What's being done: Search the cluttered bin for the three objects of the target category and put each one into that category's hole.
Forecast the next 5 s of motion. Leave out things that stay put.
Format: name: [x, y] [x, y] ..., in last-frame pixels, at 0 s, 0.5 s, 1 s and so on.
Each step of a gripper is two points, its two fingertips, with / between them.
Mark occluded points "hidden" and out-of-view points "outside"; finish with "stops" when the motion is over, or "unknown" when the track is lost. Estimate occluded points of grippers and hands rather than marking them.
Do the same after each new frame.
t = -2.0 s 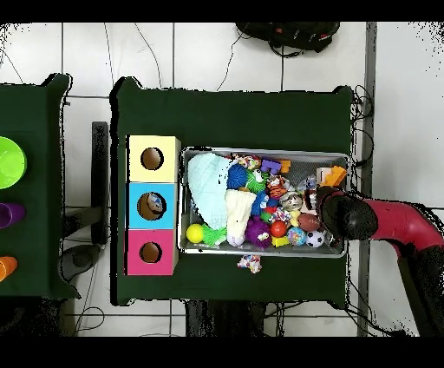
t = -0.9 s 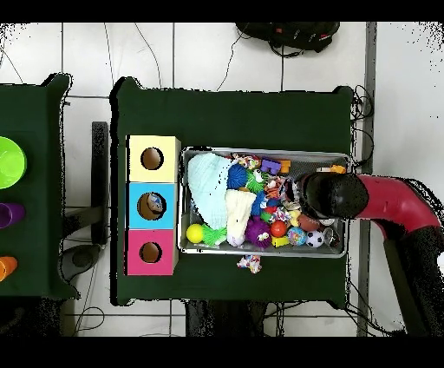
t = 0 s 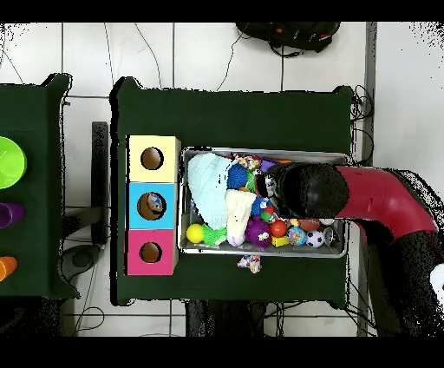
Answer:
clear capsule ball with blue toy: hidden hidden hidden [298, 178] [300, 170] [300, 171] [300, 171] hidden hidden hidden [300, 169]
gripper: [277, 177]/[277, 177] [276, 162]/[276, 162] [286, 161]/[286, 161] [300, 183]/[302, 183] [297, 186]/[309, 185] [298, 186]/[310, 185] [297, 176]/[310, 176] [280, 155]/[293, 154] [279, 153]/[292, 152] [280, 153]/[292, 153] [297, 153]/[309, 154]

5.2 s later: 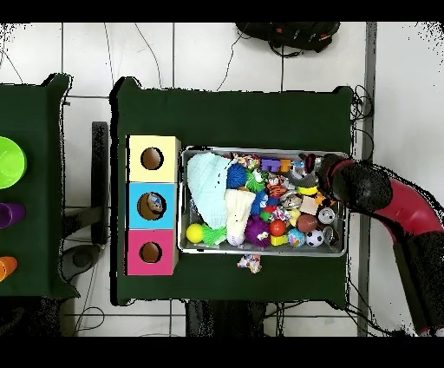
clear capsule ball with blue toy: [300, 169] [300, 169] [300, 169] [300, 169] [300, 169] [305, 168] stops
gripper: [308, 154]/[320, 155] [315, 160]/[328, 161] [299, 167]/[311, 167] [288, 167]/[301, 166] [283, 166]/[296, 165] [288, 169]/[301, 169] [288, 174]/[300, 174] [288, 174]/[300, 174] [299, 169]/[311, 169] [302, 159]/[316, 158] [296, 161]/[310, 160]

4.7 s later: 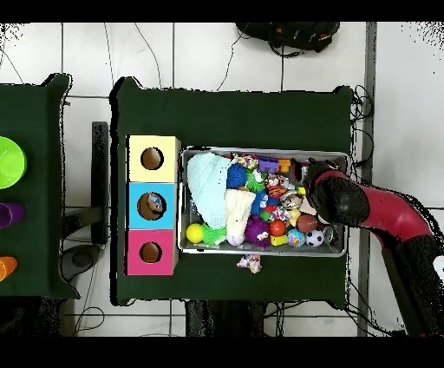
gripper: [300, 159]/[314, 158] [296, 161]/[309, 159] [298, 160]/[311, 158] [298, 160]/[311, 159] [300, 158]/[313, 155] [297, 160]/[310, 156] [295, 162]/[308, 157] [306, 169]/[318, 165] [313, 172]/[326, 168] stops

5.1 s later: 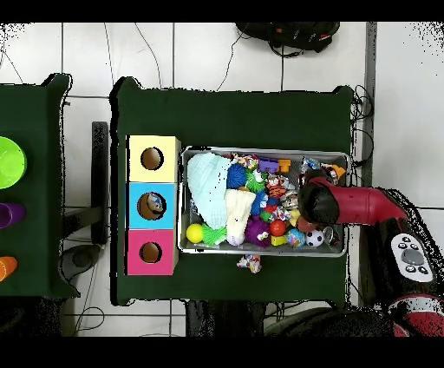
clear capsule ball with blue toy: [311, 167] [311, 167] [311, 167] [309, 167] [308, 170] [300, 172] [269, 181] [239, 199] [218, 214] [193, 220] [183, 213]
gripper: [313, 170]/[326, 167] [317, 169]/[324, 167] [317, 169]/[324, 168] [314, 171]/[322, 170] [314, 176]/[322, 175] [305, 179]/[313, 179] [275, 185]/[284, 185] [243, 202]/[251, 201] [227, 220]/[235, 220] [200, 227]/[210, 227] [183, 221]/[192, 221]

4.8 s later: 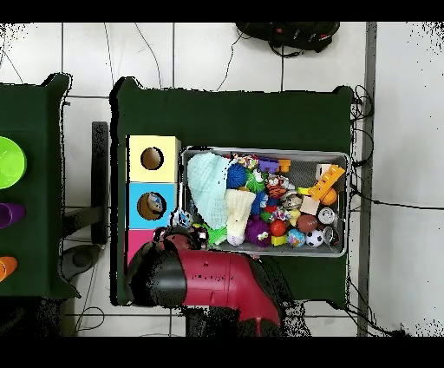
clear capsule ball with blue toy: [182, 218] [185, 206] [181, 197] [166, 195] [158, 195] [162, 193] [162, 193] [159, 193] [157, 196] hidden hidden
gripper: [186, 226]/[196, 226] [187, 213]/[196, 214] [189, 203]/[198, 204] [169, 205]/[178, 205] [158, 201]/[166, 202] [164, 199]/[172, 200] [164, 199]/[173, 200] [161, 198]/[170, 199] [158, 199]/[167, 200] [157, 200]/[172, 202] [157, 200]/[172, 202]

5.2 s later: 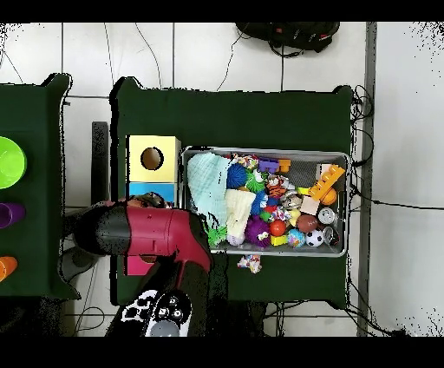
light blue towel: [209, 187] [209, 187] [209, 187] [209, 187] [208, 187] [207, 187] [206, 186] [206, 187] [212, 187] [233, 188] [241, 186]
cream knitted cloth: [239, 215] [239, 215] [239, 215] [239, 215] [239, 215] [239, 215] [239, 217] [239, 217] [240, 218] [246, 222] [248, 222]
gripper: [158, 199]/[173, 202] [207, 180]/[221, 186] [251, 172]/[263, 180] [244, 163]/[256, 169] [231, 161]/[244, 165] [225, 172]/[238, 174] [221, 171]/[230, 172] [226, 172]/[226, 172] [241, 174]/[241, 174] [268, 188]/[268, 188] [273, 170]/[273, 170]

